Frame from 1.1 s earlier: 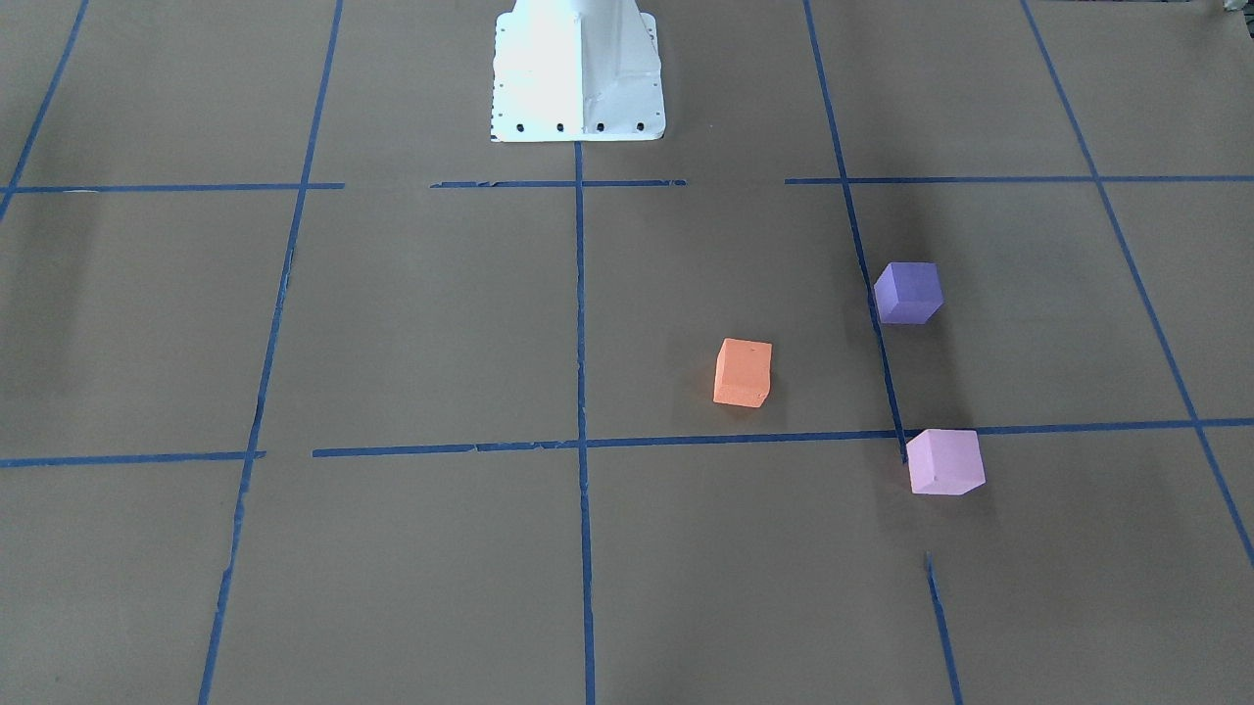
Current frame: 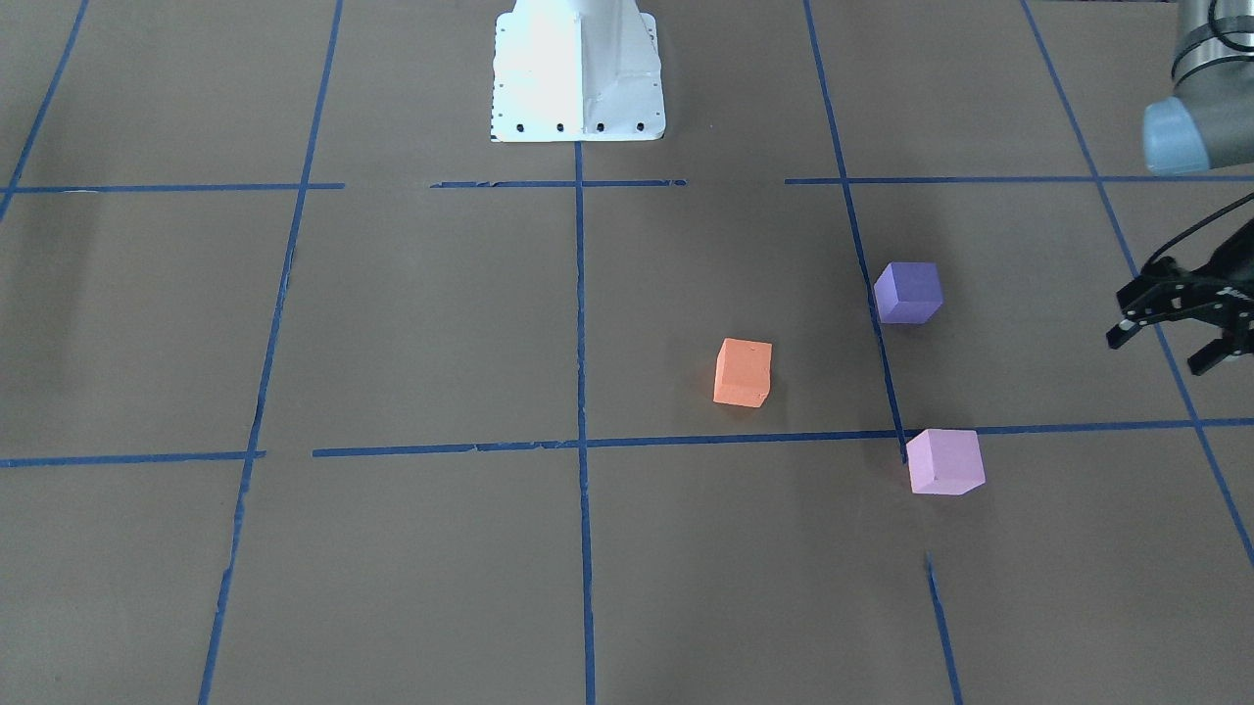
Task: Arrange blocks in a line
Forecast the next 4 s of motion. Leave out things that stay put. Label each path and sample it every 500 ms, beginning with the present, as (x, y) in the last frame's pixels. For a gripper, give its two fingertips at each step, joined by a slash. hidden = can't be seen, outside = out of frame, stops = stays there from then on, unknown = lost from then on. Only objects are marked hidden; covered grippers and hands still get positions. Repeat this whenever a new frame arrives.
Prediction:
orange block: (743, 372) (743, 372) (743, 372) (744, 372) (752, 375) (831, 371) (938, 364) (932, 357) (931, 356)
robot's left gripper: (1191, 368)/(1114, 344) (913, 403)/(840, 386) (805, 384)/(733, 377) (778, 371)/(711, 366) (772, 367)/(714, 363) (874, 364)/(836, 363) (948, 353)/(910, 353) (957, 346)/(893, 345) (1118, 368)/(1040, 368)

